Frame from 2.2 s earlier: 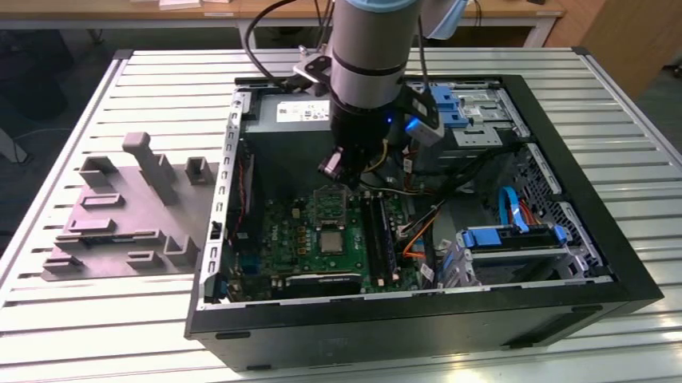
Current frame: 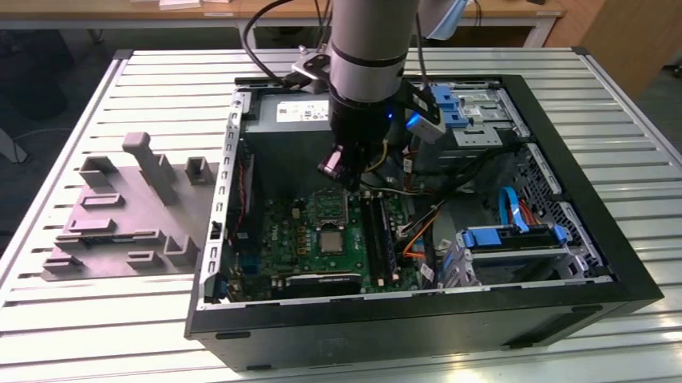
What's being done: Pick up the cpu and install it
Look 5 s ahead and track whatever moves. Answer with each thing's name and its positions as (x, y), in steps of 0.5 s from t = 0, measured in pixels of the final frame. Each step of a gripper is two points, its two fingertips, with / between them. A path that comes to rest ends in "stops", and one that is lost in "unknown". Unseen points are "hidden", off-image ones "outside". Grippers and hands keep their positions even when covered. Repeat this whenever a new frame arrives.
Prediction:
metal CPU socket load plate: (329, 206) (329, 207) (329, 208) (329, 210) (329, 211) (329, 212) (329, 214) (329, 216) (330, 225) (331, 244) (331, 244)
gripper: (355, 192)/(355, 192) (355, 194)/(354, 194) (355, 197)/(355, 197) (355, 198)/(355, 198) (355, 200)/(355, 200) (355, 202)/(355, 203) (355, 205)/(355, 205) (355, 208)/(355, 208) (355, 211)/(355, 211) (355, 216)/(355, 216) (354, 217)/(354, 218)

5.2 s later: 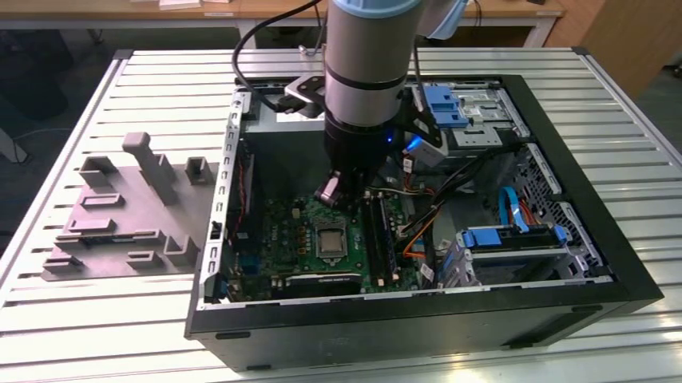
gripper: (354, 217)/(354, 218) (354, 218)/(353, 218) (354, 218)/(353, 218) (354, 216)/(353, 216) (354, 214)/(354, 215) (356, 211)/(355, 211) (356, 211)/(356, 211) (356, 211)/(356, 211) (356, 211)/(356, 211) (359, 210)/(359, 210) (364, 206)/(363, 207)

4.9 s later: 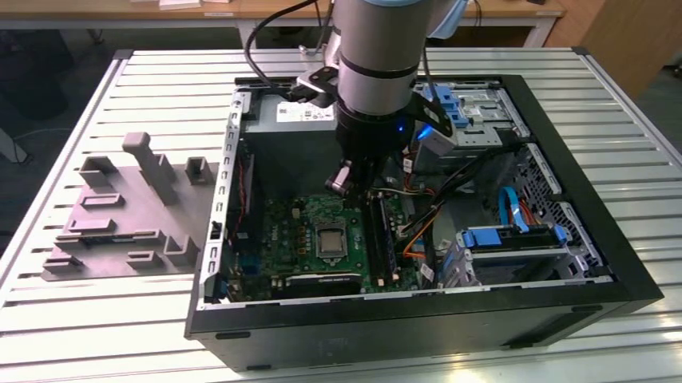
gripper: (363, 207)/(363, 208) (366, 203)/(366, 204) (366, 201)/(366, 201) (366, 198)/(366, 198) (366, 195)/(366, 196) (365, 194)/(365, 194) (364, 194)/(364, 194) stops

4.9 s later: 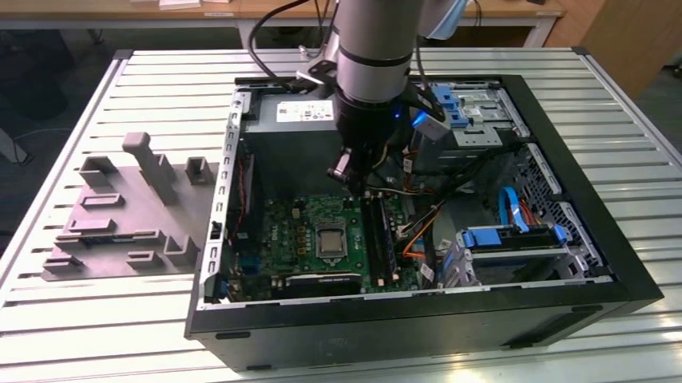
gripper: (361, 196)/(361, 196) (360, 197)/(360, 197) (360, 200)/(360, 201) (361, 204)/(361, 204) (360, 204)/(360, 205) (358, 207)/(357, 207) (357, 207)/(357, 208) (358, 208)/(357, 209) stops

